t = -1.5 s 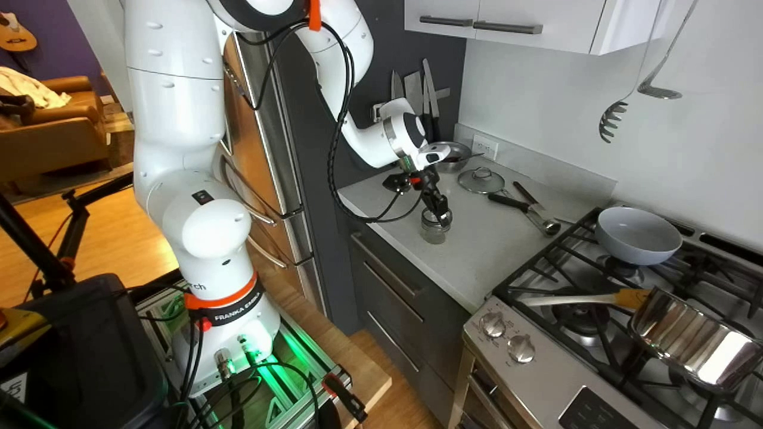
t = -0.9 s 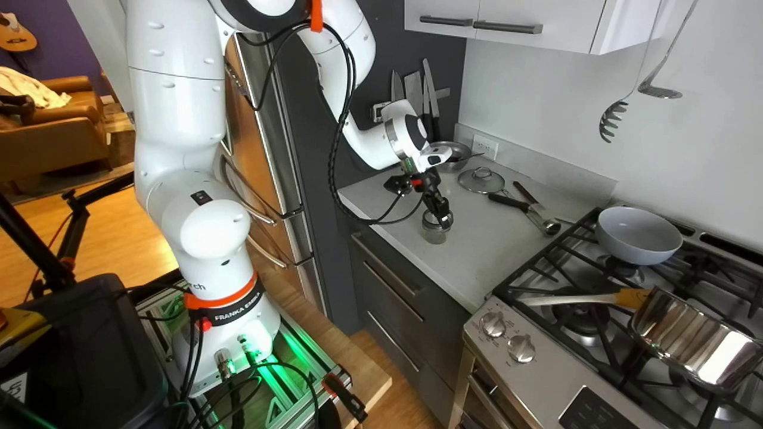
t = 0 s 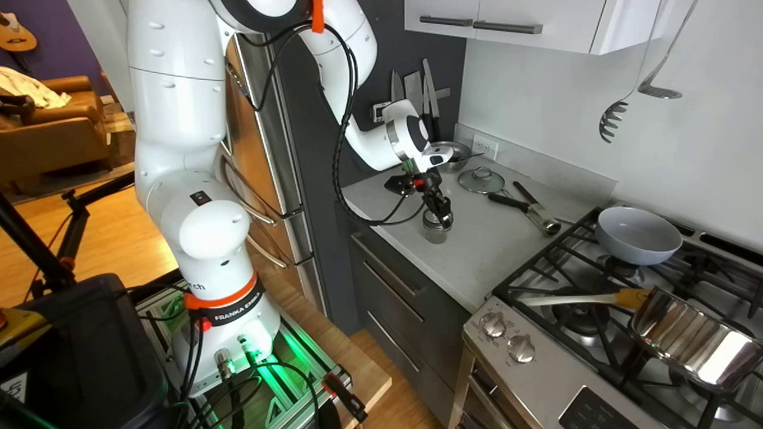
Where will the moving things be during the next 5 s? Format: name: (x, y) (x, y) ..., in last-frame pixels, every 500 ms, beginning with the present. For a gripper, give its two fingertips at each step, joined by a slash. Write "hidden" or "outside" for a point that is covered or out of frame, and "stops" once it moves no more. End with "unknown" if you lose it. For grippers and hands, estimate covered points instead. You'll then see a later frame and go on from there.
gripper: (448, 226)/(447, 226) (449, 227)/(446, 226) (454, 227)/(442, 222) (453, 224)/(437, 218) (449, 227)/(432, 218) (442, 233)/(427, 222) (441, 230)/(427, 217) (436, 232)/(422, 217) (430, 235)/(417, 219) stops

